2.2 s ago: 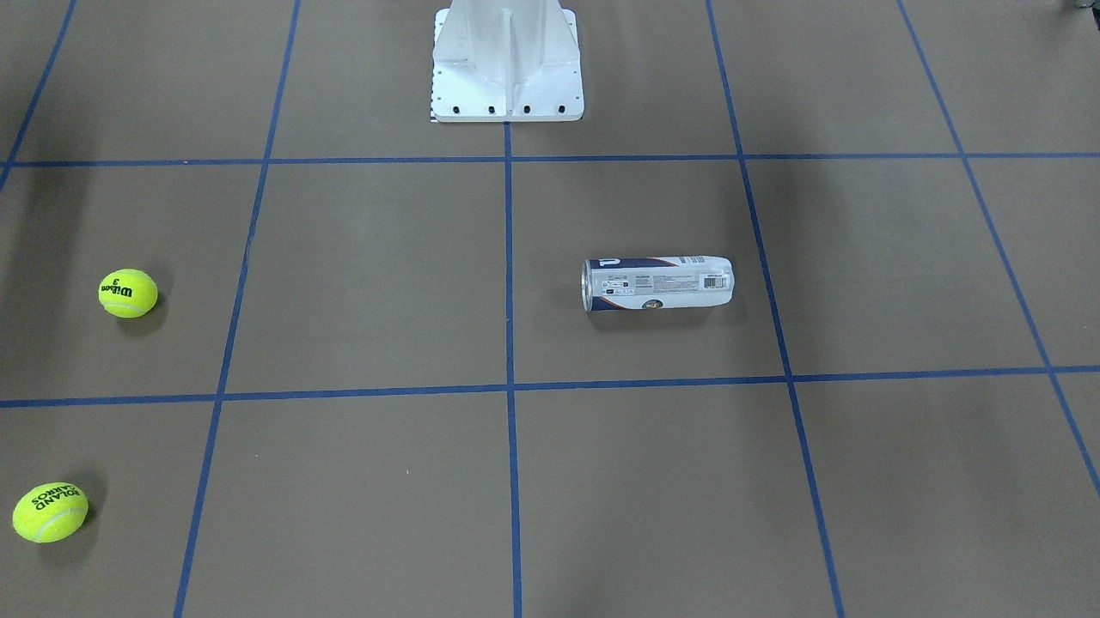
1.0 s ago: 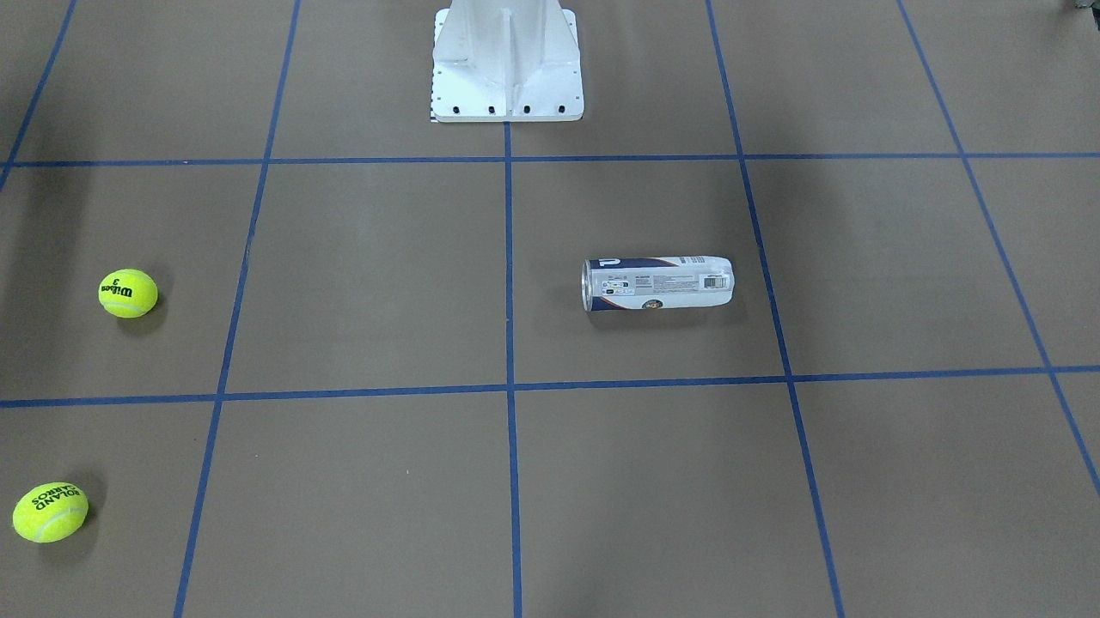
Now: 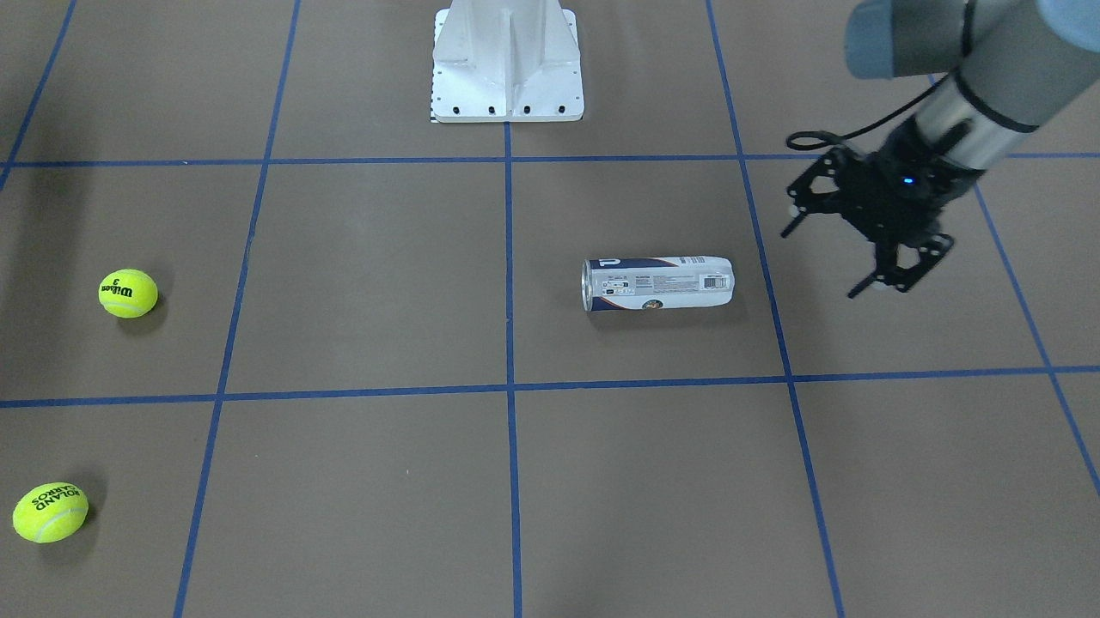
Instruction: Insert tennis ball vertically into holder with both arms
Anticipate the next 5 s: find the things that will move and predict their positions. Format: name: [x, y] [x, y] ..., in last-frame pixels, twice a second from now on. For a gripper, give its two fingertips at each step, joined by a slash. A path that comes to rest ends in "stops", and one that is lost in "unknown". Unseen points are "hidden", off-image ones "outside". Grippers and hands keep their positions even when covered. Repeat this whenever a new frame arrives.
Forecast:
clear tennis ball can: [657, 283] [657, 283] [657, 283] [657, 283] [657, 283] [657, 283] [657, 283] [650, 282] [643, 280] [591, 276] [530, 274]
robot's left gripper: [849, 289]/[788, 234] [697, 271]/[664, 209] [621, 283]/[605, 228] [599, 291]/[588, 239] [590, 299]/[581, 251] [591, 303]/[583, 255] [591, 305]/[583, 257] [591, 306]/[584, 261] [581, 301]/[575, 264] [555, 292]/[541, 253] [488, 275]/[453, 233]

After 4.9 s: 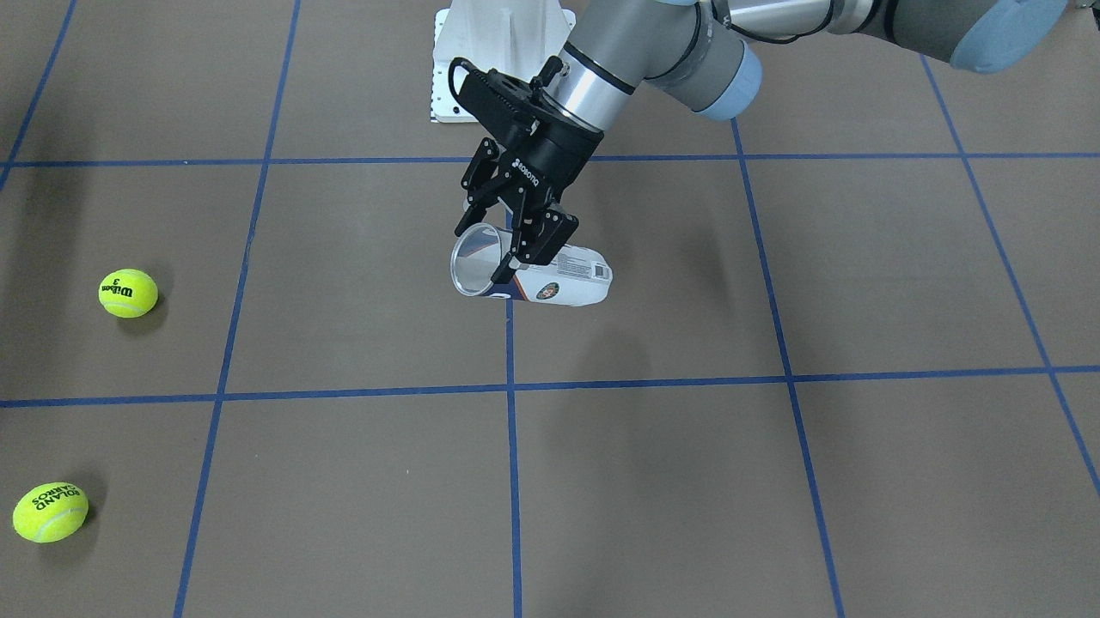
clear tennis ball can: [531, 271] [524, 283] [517, 295] [541, 310] stops
robot's left gripper: [500, 279]/[468, 238] [481, 271]/[439, 224] [540, 285]/[491, 238] [570, 301]/[525, 257] [565, 297]/[521, 255] [561, 295]/[518, 254] [560, 295]/[516, 253] [565, 295]/[513, 244] [564, 285]/[508, 232] [664, 262]/[599, 219] [706, 278]/[646, 246]

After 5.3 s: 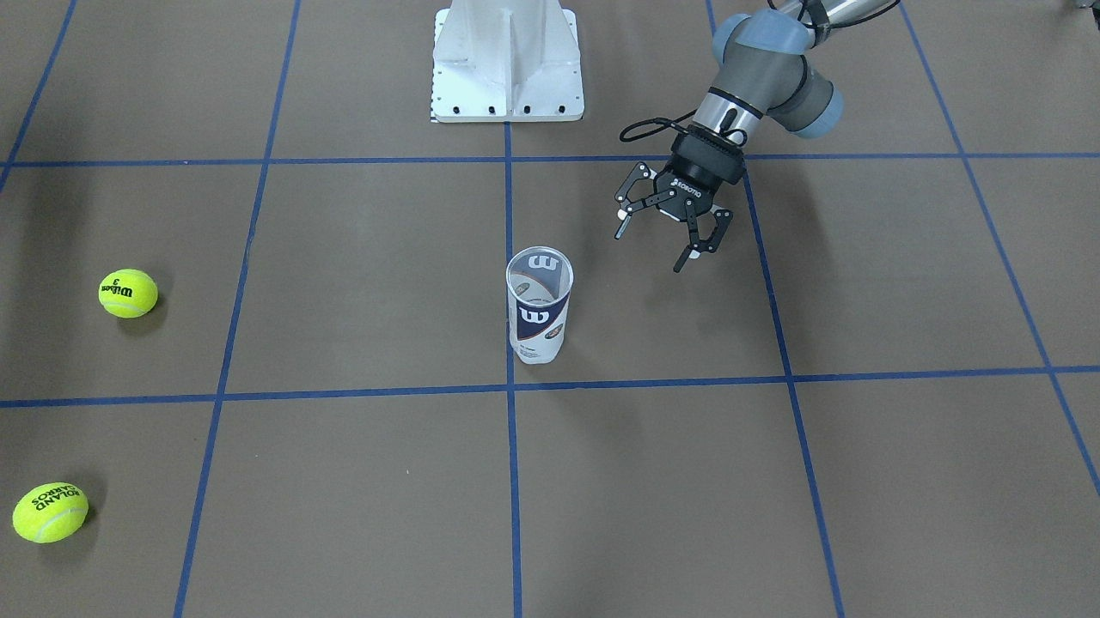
Wilson tennis ball: [127, 294] [127, 294] [127, 294] [127, 294] [127, 294] [128, 293] [128, 292] [135, 293] [150, 298] [166, 302] [188, 295]
robot's left gripper: [673, 271]/[619, 240] [643, 269]/[591, 238] [629, 269]/[577, 238] [623, 270]/[571, 239] [624, 271]/[572, 241] [627, 272]/[574, 242] [629, 274]/[577, 245] [626, 274]/[573, 244] [611, 286]/[557, 257] [589, 298]/[533, 270] [578, 311]/[521, 285]
robot's right gripper: outside outside [102, 298]/[31, 300] [147, 313]/[80, 315] [150, 304]/[83, 307] [154, 297]/[89, 300] [158, 298]/[106, 301] [156, 293]/[111, 298] [161, 298]/[116, 307] [194, 308]/[147, 316] [217, 301]/[168, 309]

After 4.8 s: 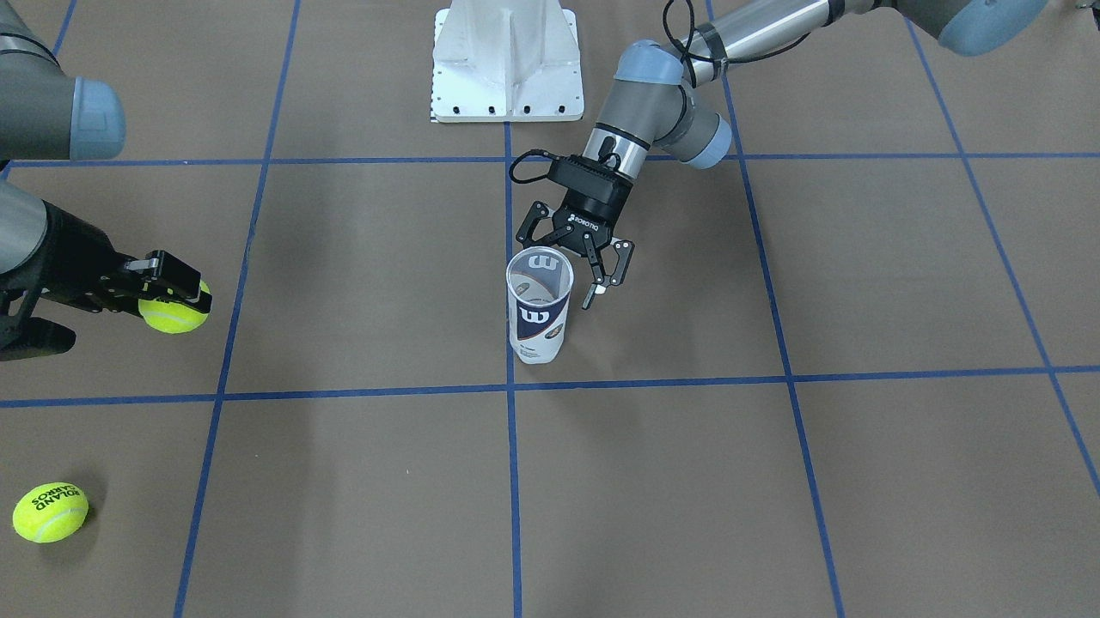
Wilson tennis ball: [174, 304] [203, 285] [232, 267] [273, 249] [308, 235] [333, 222] [358, 208] [424, 226] [480, 243] [498, 257] [516, 270]
robot's left gripper: [581, 307]/[525, 280] [572, 316]/[516, 290] [566, 323]/[510, 297] [562, 326]/[506, 300] [561, 334]/[504, 308] [560, 341]/[504, 316] [562, 346]/[508, 322] [558, 345]/[506, 323] [554, 345]/[504, 323] stops
robot's right gripper: [207, 307]/[159, 314] [227, 294]/[178, 303] [259, 271]/[209, 282] [308, 254]/[258, 264] [342, 240]/[291, 250] [362, 226]/[311, 237] [394, 210]/[342, 223] [439, 214]/[385, 227] [523, 248]/[465, 258] [532, 279]/[473, 286] [552, 272]/[494, 281]

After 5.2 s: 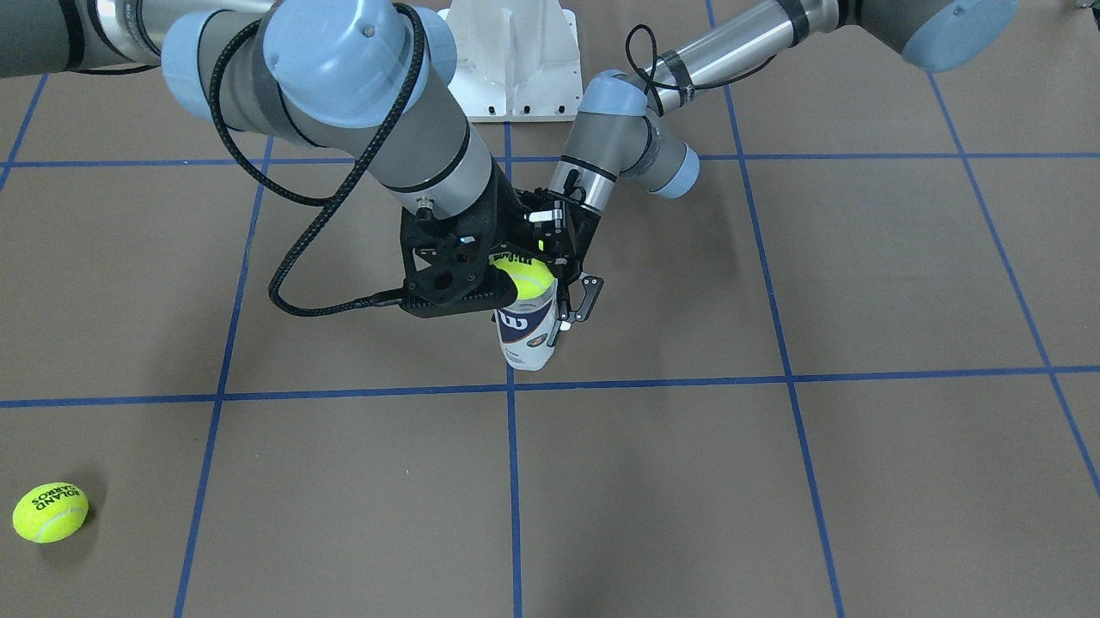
Wilson tennis ball: [522, 275] [526, 299] [530, 322] [533, 344] stops
robot's left gripper: [546, 345]/[497, 322] [548, 347]/[498, 325] [549, 348]/[499, 326] [552, 351]/[502, 329] [554, 353]/[503, 331] [554, 353]/[502, 331] [555, 355]/[504, 332] [560, 354]/[502, 329] stops
robot's right gripper: [555, 272]/[497, 280] [554, 276]/[498, 284] [567, 277]/[493, 284] [565, 278]/[485, 285] [412, 363]/[325, 373] [190, 454]/[90, 481] [22, 495]/outside [31, 491]/outside [66, 477]/outside [74, 482]/outside [84, 493]/outside

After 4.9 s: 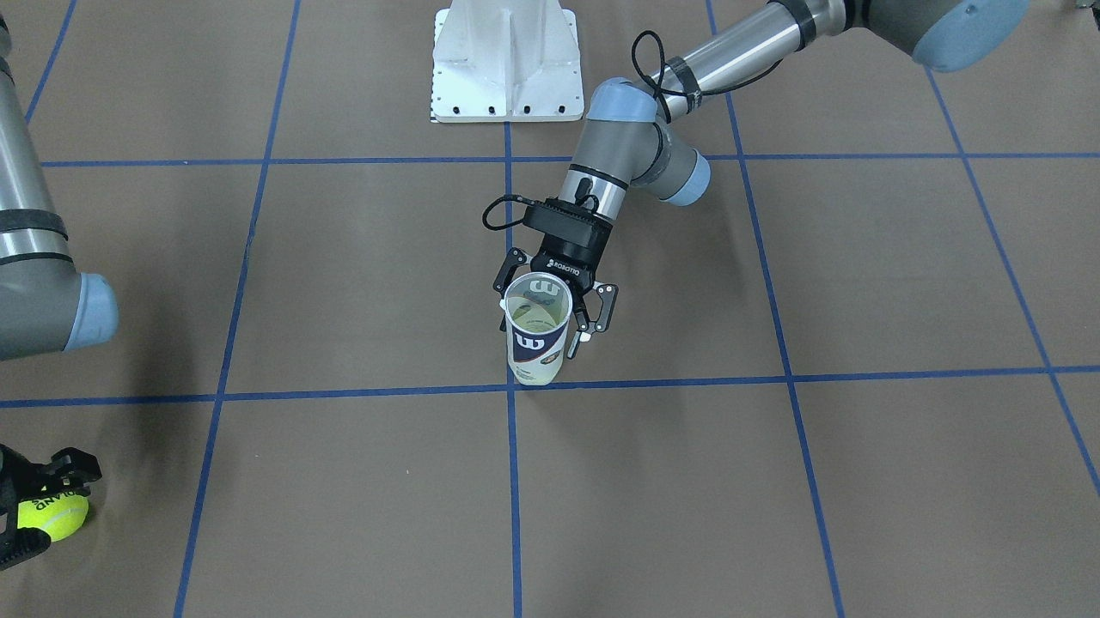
Roland Garros tennis ball: [50, 512] [50, 512] [45, 518] [178, 482] [313, 446] [435, 374] [550, 285] [539, 292] [531, 303] [530, 315] [529, 321]
robot's right gripper: [81, 490]/outside [87, 500]/[4, 535] [79, 510]/[18, 535] [130, 532]/[65, 556] [308, 482]/[245, 496] [525, 327]/[460, 338] [587, 282]/[526, 292] [568, 293]/[511, 301] [560, 296]/[502, 302] [570, 280]/[493, 289] [572, 262]/[493, 272]

